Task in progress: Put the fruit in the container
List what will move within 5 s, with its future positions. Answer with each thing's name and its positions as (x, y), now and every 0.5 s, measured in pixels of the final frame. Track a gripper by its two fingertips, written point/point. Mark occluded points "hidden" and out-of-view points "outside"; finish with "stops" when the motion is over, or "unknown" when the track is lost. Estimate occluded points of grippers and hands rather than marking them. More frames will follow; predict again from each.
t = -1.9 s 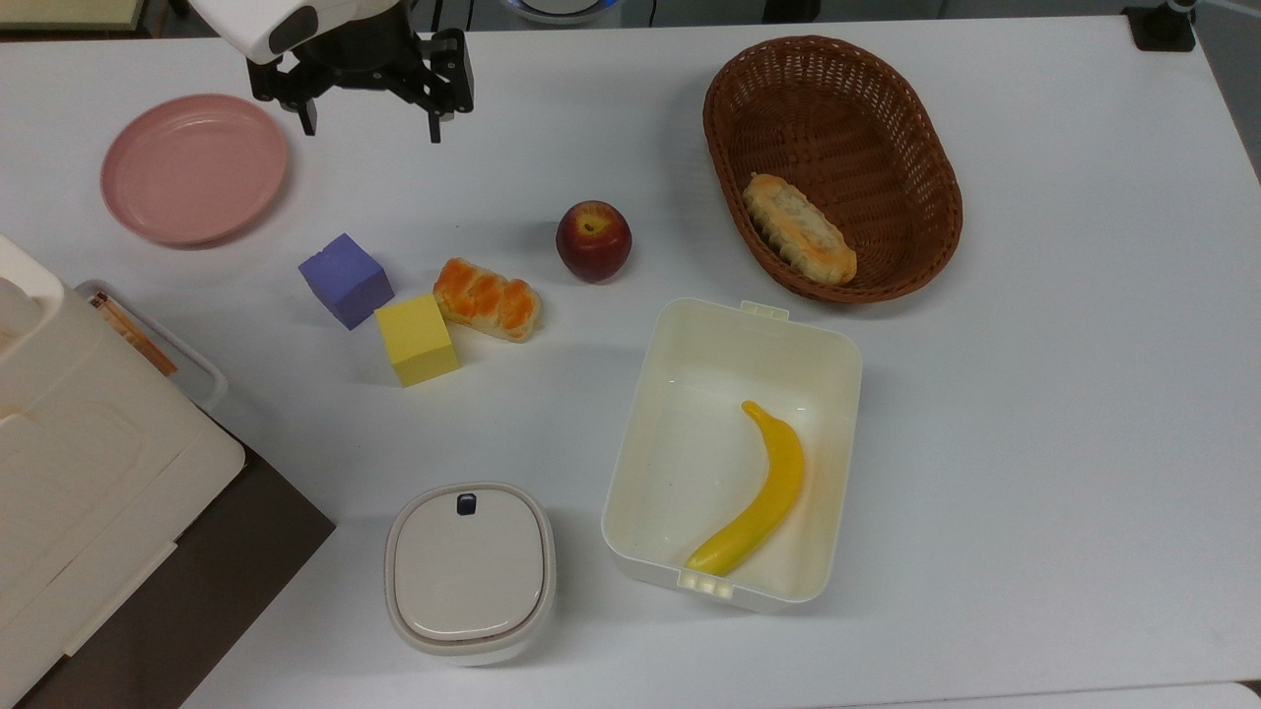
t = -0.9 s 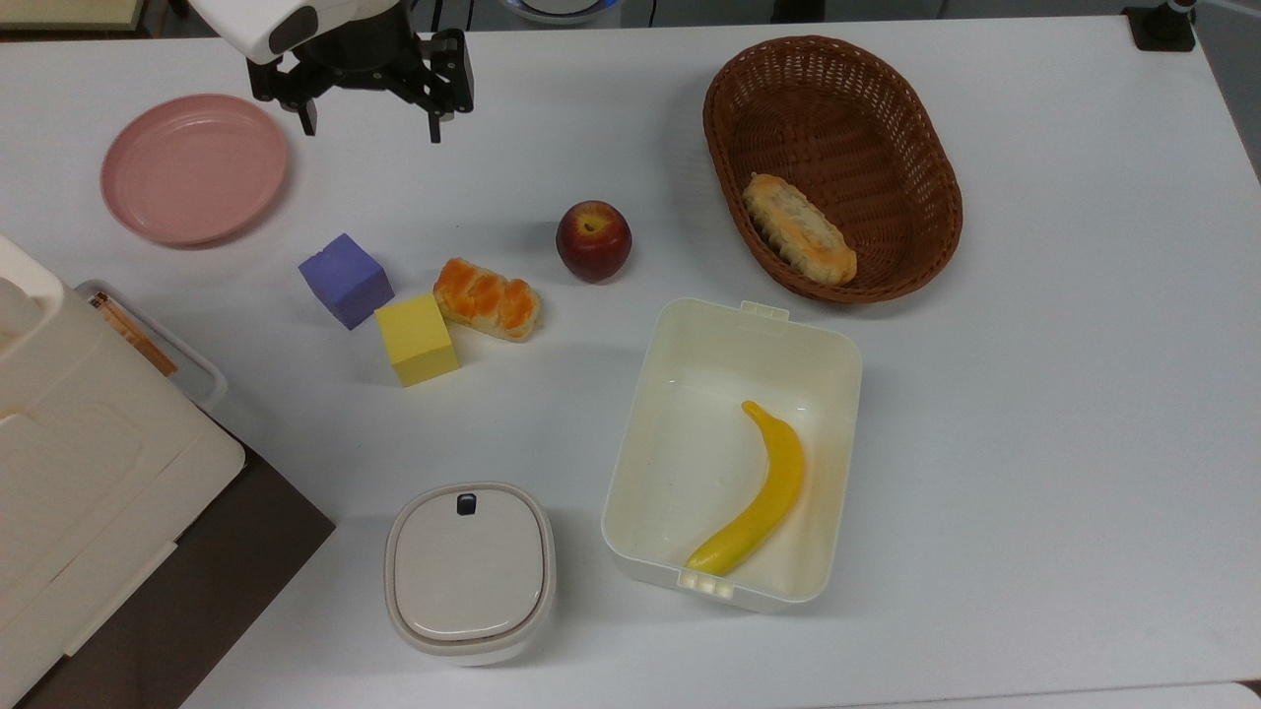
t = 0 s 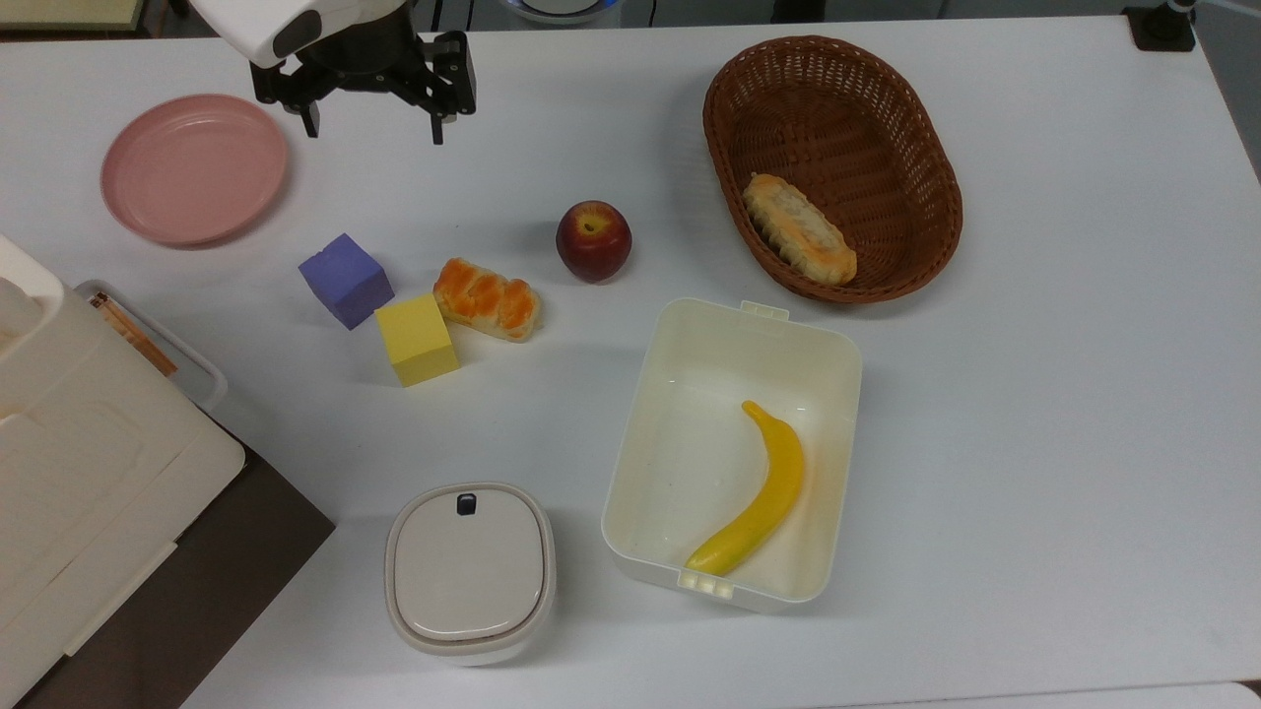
gripper: (323, 130)/(434, 136) (323, 130)/(434, 136) (323, 131)/(434, 137) (324, 131)/(435, 138) (324, 133)/(435, 139) (324, 133)/(435, 139) (350, 142)/(460, 141) stops

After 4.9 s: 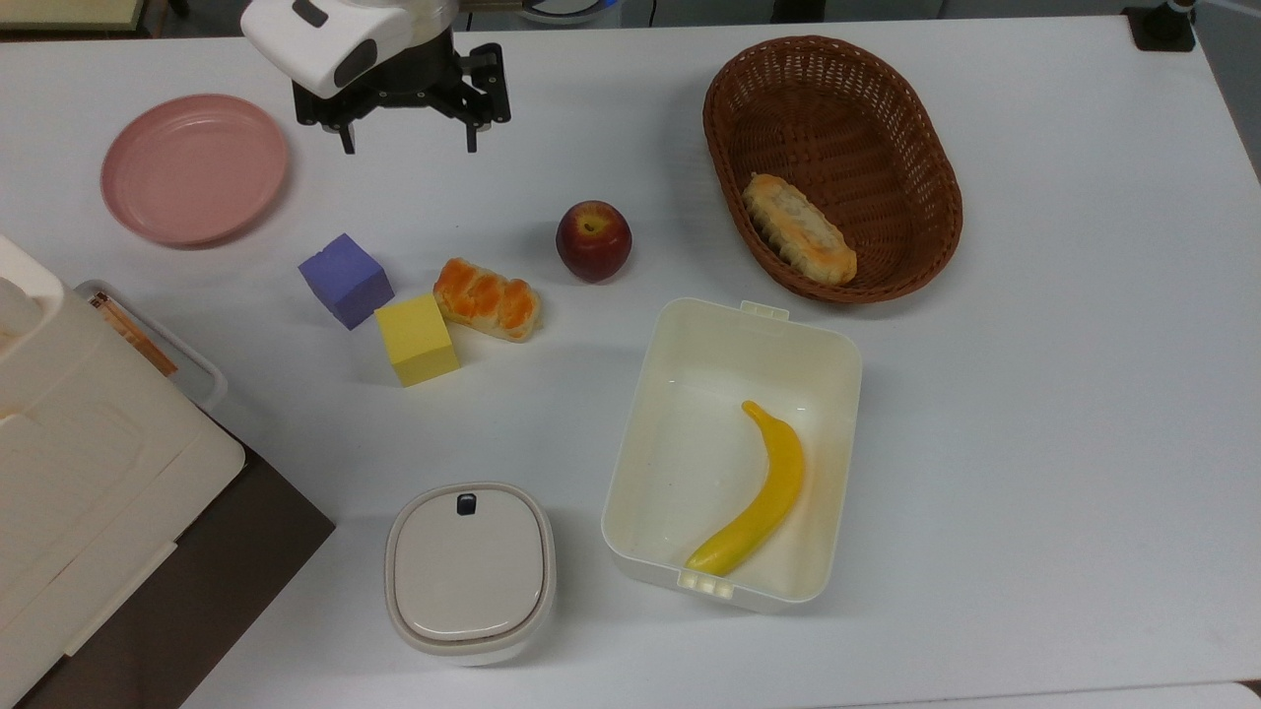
red apple: (593, 240) (593, 240) (593, 240) (593, 240) (593, 240) (593, 240) (593, 240) (593, 240) hidden (621, 265) (677, 328)
gripper: (358, 146)/(466, 144) (357, 146)/(466, 144) (357, 146)/(466, 144) (359, 146)/(468, 144) (423, 165)/(523, 153) (496, 168)/(582, 147) (533, 210)/(612, 184) (558, 242)/(632, 213) (566, 256)/(628, 232) (576, 252)/(653, 237) (650, 315)/(740, 308)

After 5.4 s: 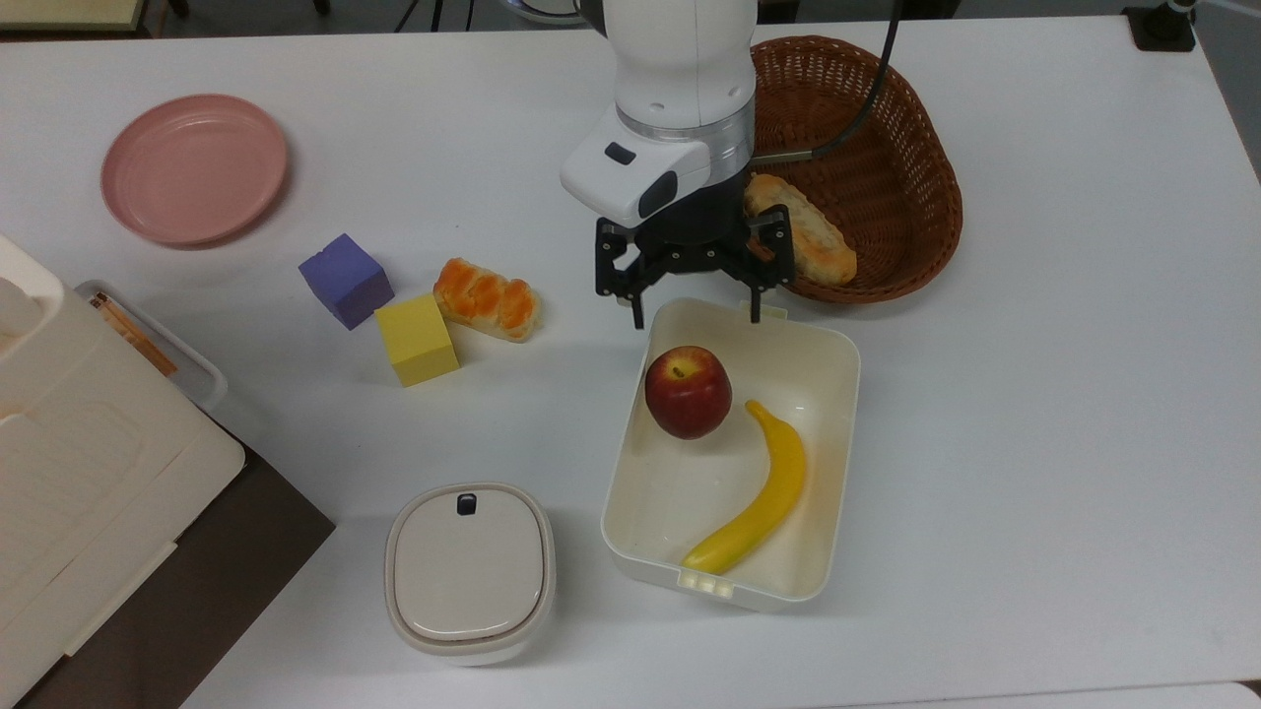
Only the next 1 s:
red apple: (688, 392) (756, 404) (750, 402)
yellow banana: (763, 492) (737, 479) (737, 479)
gripper: (645, 319)/(750, 312) (568, 239)/(670, 239) (434, 199)/(540, 204)

